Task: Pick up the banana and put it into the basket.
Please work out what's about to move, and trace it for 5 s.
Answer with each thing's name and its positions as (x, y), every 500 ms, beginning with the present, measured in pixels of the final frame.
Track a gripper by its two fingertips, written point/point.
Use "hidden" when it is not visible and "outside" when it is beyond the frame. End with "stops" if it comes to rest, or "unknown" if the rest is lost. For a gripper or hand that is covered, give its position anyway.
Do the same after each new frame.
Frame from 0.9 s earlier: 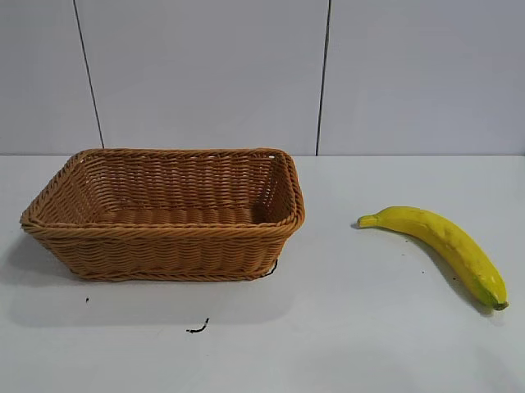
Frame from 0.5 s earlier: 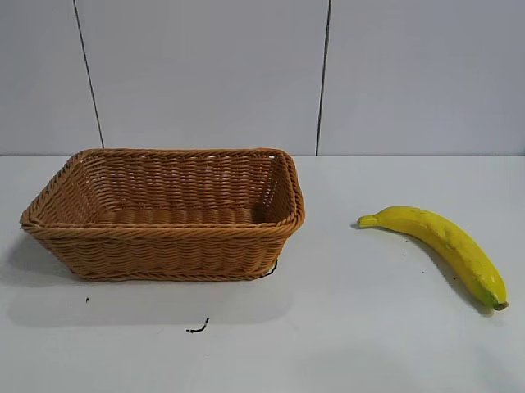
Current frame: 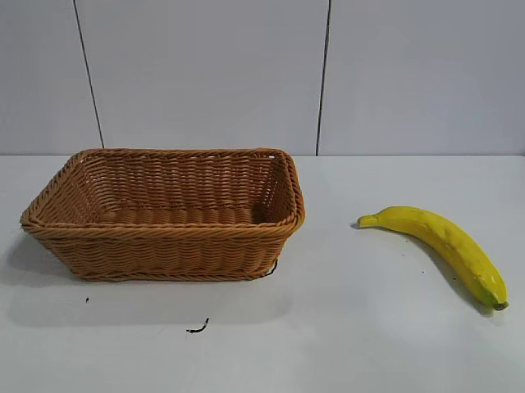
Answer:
yellow banana: (446, 245) (446, 245) (446, 245) (446, 245) (446, 245) (446, 245) (444, 240) (447, 155) (356, 78) (223, 83) (172, 143)
black robot gripper: outside outside outside (435, 207)/(506, 191) (414, 252)/(479, 238) (418, 259)/(472, 247) (438, 250)/(469, 239) (440, 167)/(476, 155) (350, 91)/(384, 76) (226, 100)/(245, 85) (178, 159)/(191, 145)

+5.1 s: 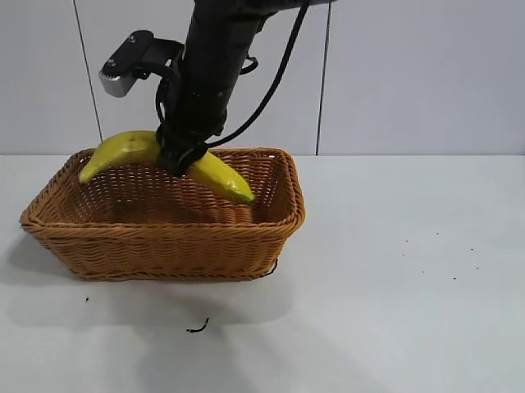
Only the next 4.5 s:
yellow banana: (168, 160) (171, 183) (175, 217) (173, 218) stops
black robot gripper: (174, 175)/(188, 162) (172, 190)/(188, 175) (187, 184)/(214, 166) (274, 150)/(317, 138) (362, 117)/(420, 109) (432, 90)/(503, 87) outside outside outside outside

